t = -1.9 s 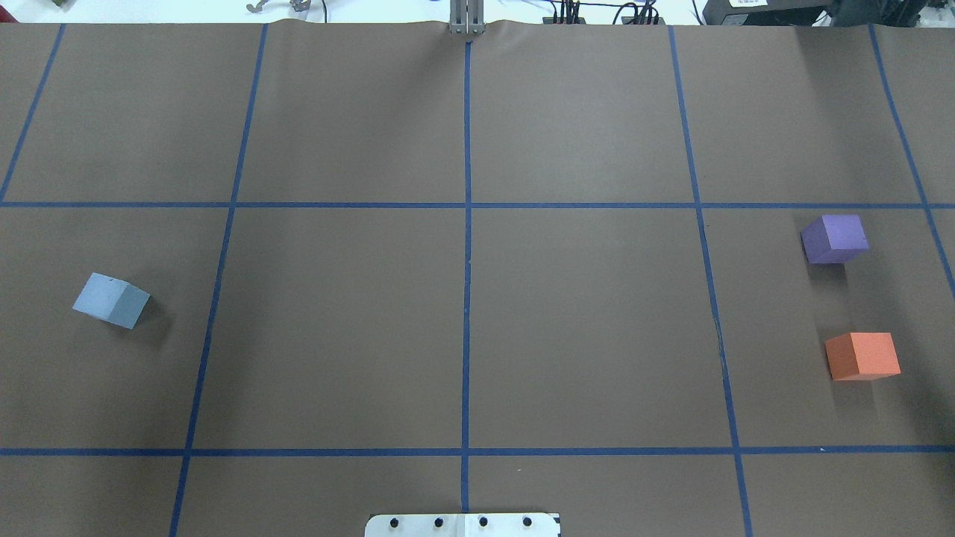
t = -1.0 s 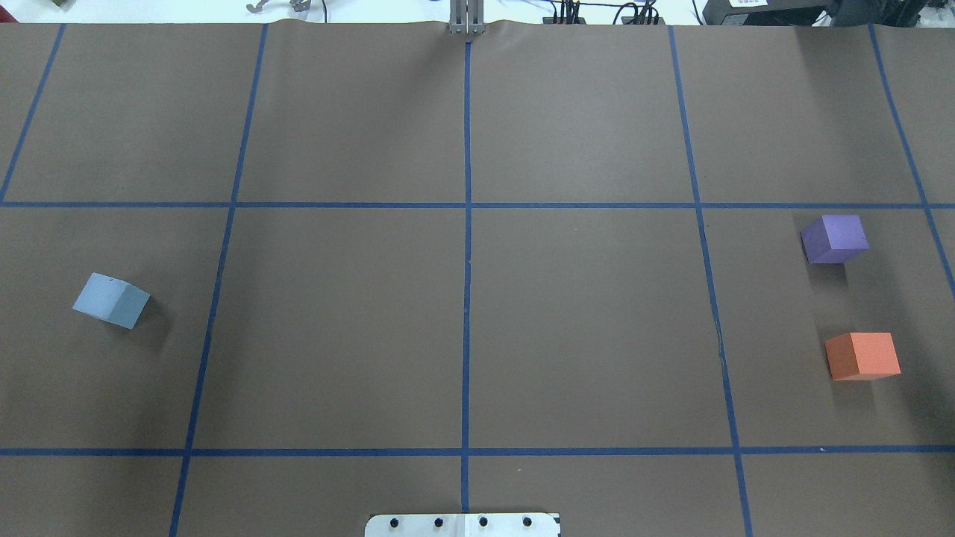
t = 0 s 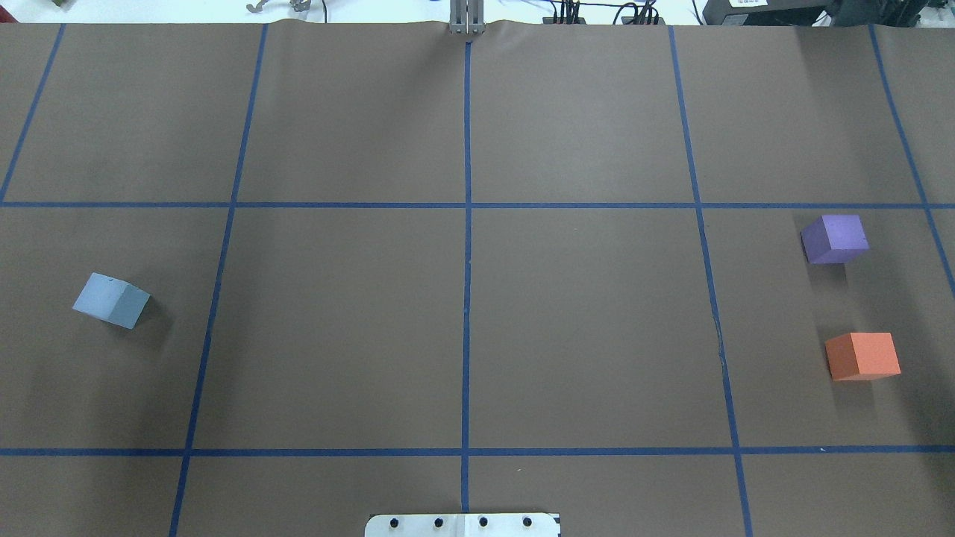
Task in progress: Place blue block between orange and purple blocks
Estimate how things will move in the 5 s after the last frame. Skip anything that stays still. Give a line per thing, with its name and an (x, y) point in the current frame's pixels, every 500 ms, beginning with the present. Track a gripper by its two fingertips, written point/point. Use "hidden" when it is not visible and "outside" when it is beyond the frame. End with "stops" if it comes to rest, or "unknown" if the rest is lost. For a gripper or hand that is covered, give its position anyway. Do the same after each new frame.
light blue block: (112, 301) (112, 301) (112, 301) (112, 301) (112, 301) (238, 304) (391, 308) (539, 306) hidden hidden hidden
robot's left gripper: outside outside/(10, 262) (48, 268)/(97, 286) (88, 285)/(133, 307) (89, 295)/(134, 316) (131, 301)/(162, 308) (325, 303)/(360, 300) (526, 312)/(565, 306) (602, 305)/(639, 301) (613, 316)/(651, 316) (610, 322)/(656, 322)

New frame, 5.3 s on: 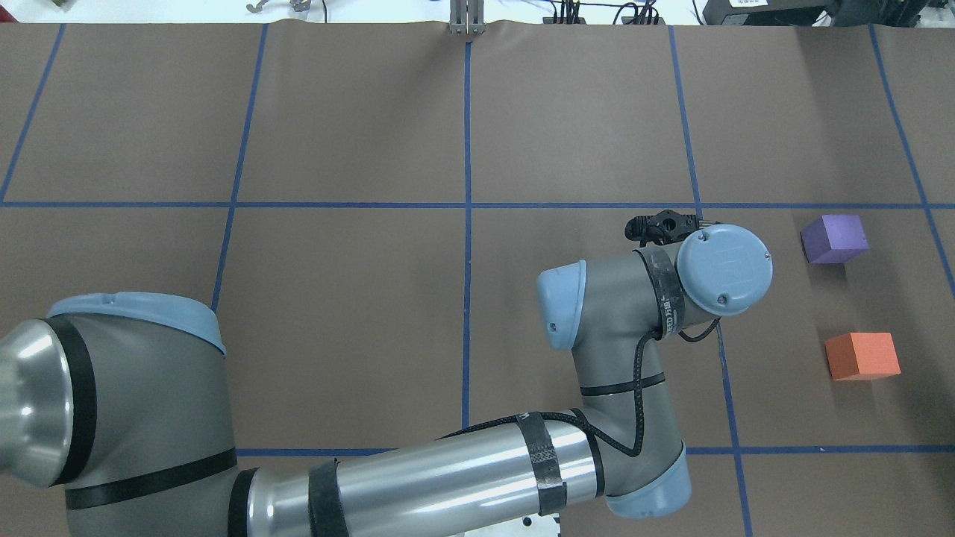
light blue block: hidden hidden (627, 318) (627, 318) (627, 318) (639, 313) (661, 303) (683, 294) (748, 286) (850, 279) (856, 280)
robot's left gripper: (610, 317)/(670, 317) (559, 297)/(628, 295) (394, 262)/(465, 264) (321, 254)/(392, 258) (312, 258)/(383, 260) (313, 260)/(383, 263) (312, 261)/(382, 264) (309, 265)/(378, 268) stops
robot's right gripper: outside (894, 196)/(943, 195) (730, 222)/(787, 222) (608, 278)/(666, 280) (596, 303)/(653, 302) (601, 311)/(657, 307) (607, 320)/(659, 314) (626, 309)/(661, 305) (747, 278)/(784, 276) (827, 278)/(865, 278) (834, 279)/(872, 280)

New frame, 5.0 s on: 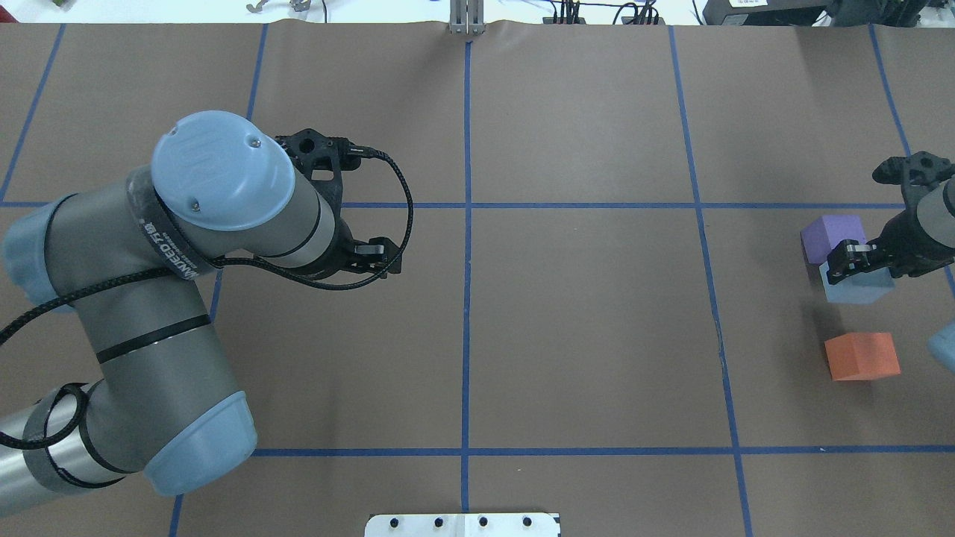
light blue block: (857, 280) (861, 290) (859, 293) (855, 298) (852, 301) (851, 300) stops
robot's left gripper: (316, 268)/(383, 271) (317, 269)/(384, 272) (320, 269)/(387, 272) (321, 268)/(387, 271) (321, 269)/(388, 271) (323, 269)/(389, 272) (325, 269)/(391, 272) (328, 271)/(393, 273) (324, 266)/(390, 270) (244, 235)/(309, 248) (107, 187)/(167, 206)
robot's right gripper: (834, 279)/(872, 280) (838, 289)/(875, 291) (838, 292)/(875, 294) (833, 299)/(870, 299) (833, 301)/(870, 301) (831, 300)/(868, 300) (826, 295)/(862, 295) (825, 292)/(872, 291) (823, 284)/(881, 283) (889, 243)/(950, 243) outside

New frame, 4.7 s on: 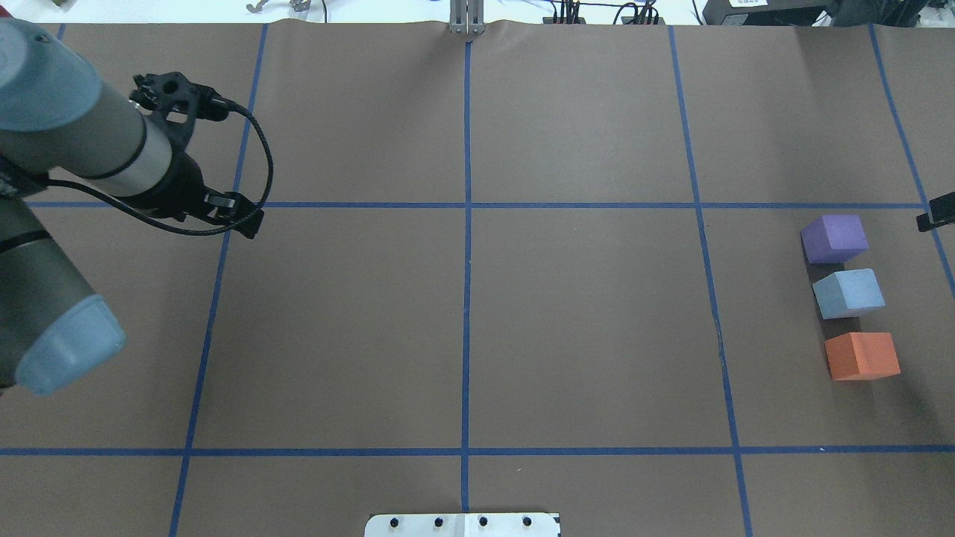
robot's left gripper: (186, 214)/(249, 230) (26, 158)/(82, 181) outside outside outside outside outside outside outside stops
robot's right gripper: (925, 225)/outside outside outside outside outside outside outside outside outside (951, 121)/outside (941, 119)/outside

